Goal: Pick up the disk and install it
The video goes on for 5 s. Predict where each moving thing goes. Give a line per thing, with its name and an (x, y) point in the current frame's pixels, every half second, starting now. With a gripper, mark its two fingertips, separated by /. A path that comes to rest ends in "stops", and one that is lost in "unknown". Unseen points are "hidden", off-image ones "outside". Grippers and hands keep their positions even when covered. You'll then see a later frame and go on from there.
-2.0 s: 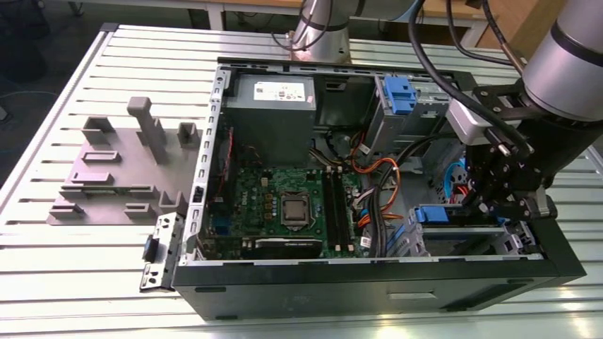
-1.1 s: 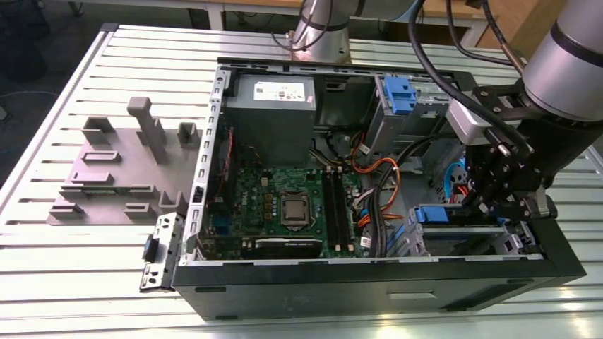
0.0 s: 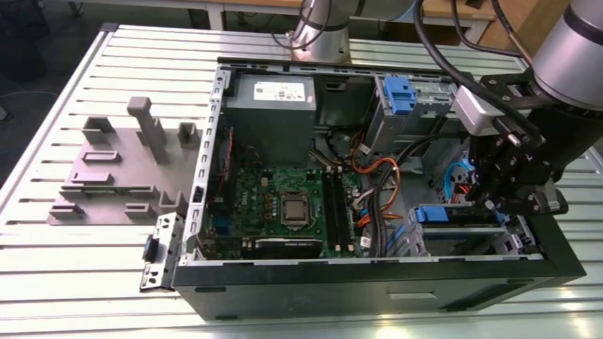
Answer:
gripper: (474, 199)/(480, 210) (477, 204)/(478, 205) (477, 204)/(478, 205) (477, 204)/(478, 205) (477, 204)/(478, 205) (473, 204)/(473, 205) (472, 204)/(472, 205) (471, 204)/(471, 205) (470, 203)/(471, 203) (474, 199)/(474, 200) (477, 197)/(477, 197)

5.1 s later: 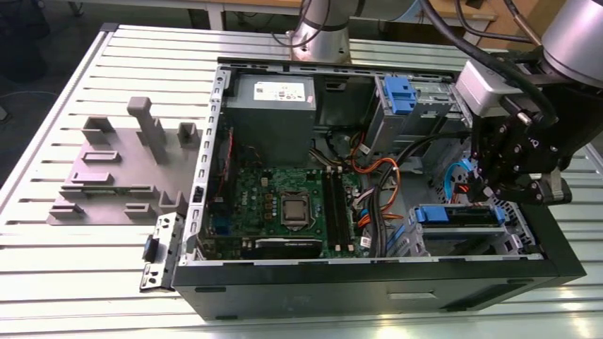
gripper: (477, 197)/(477, 197) (477, 196)/(477, 197) (477, 196)/(477, 197) (477, 196)/(477, 197) (476, 196)/(476, 197) (477, 195)/(477, 195) (477, 192)/(477, 192) (475, 188)/(475, 189) (474, 184)/(474, 185) (474, 181)/(475, 182) (475, 178)/(475, 179)

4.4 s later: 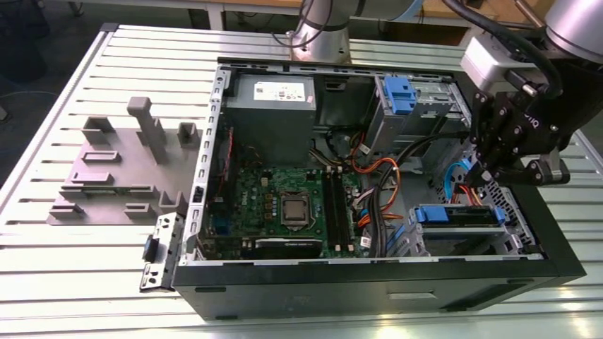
gripper: (474, 182)/(474, 182) (475, 179)/(475, 179) (475, 176)/(476, 176) (475, 174)/(475, 174) (474, 171)/(474, 171) (474, 171)/(474, 171) (471, 168)/(477, 178) (469, 167)/(477, 180) (468, 168)/(476, 181) stops

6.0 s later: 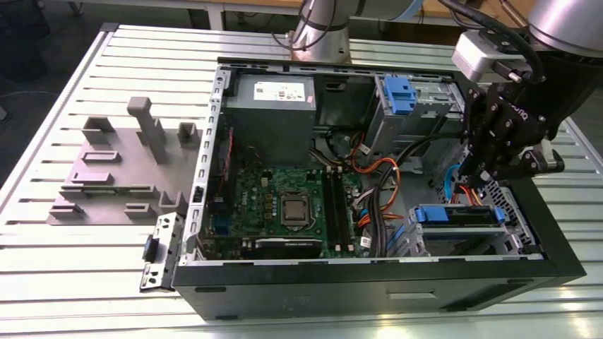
gripper: (468, 175)/(474, 184) (467, 176)/(473, 185) (469, 179)/(471, 183) (467, 179)/(469, 183) (466, 181)/(468, 185) (467, 184)/(469, 188) (468, 188)/(470, 192) (465, 183)/(467, 187) (464, 184)/(466, 188) (461, 185)/(463, 189) (459, 185)/(462, 189)

